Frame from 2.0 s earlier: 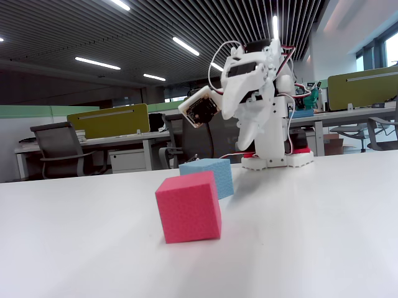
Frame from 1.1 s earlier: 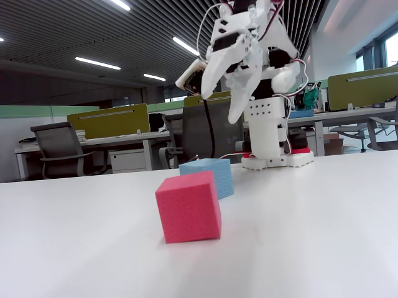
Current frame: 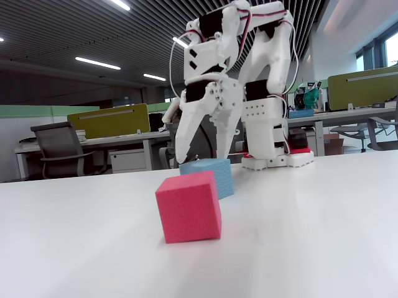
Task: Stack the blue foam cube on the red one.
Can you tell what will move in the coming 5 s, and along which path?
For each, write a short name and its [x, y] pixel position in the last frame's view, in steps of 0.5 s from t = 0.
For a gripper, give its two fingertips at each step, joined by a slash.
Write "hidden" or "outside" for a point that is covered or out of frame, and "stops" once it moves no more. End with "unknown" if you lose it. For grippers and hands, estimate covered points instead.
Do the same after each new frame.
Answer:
blue foam cube: [207, 179] [206, 178] [195, 161] [176, 104] [176, 121] [176, 138] [176, 149] [174, 154] stops
white robot gripper: [180, 162]/[221, 166] [181, 170]/[218, 171] [175, 153]/[210, 156] [155, 91]/[194, 99] [153, 111]/[193, 114] [150, 130]/[192, 129] [148, 141]/[192, 138] [144, 145]/[191, 142] [149, 131]/[189, 135] [156, 111]/[187, 125] [163, 90]/[185, 114]

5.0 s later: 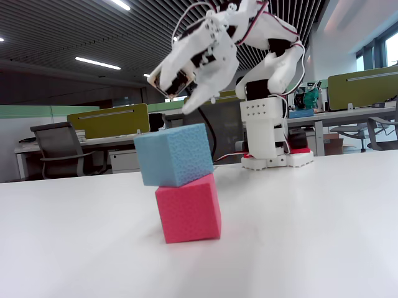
white robot gripper: [164, 89]/[185, 113] [179, 101]/[197, 124] [195, 113]/[208, 135] [201, 115]/[213, 140] [199, 111]/[213, 140] stops

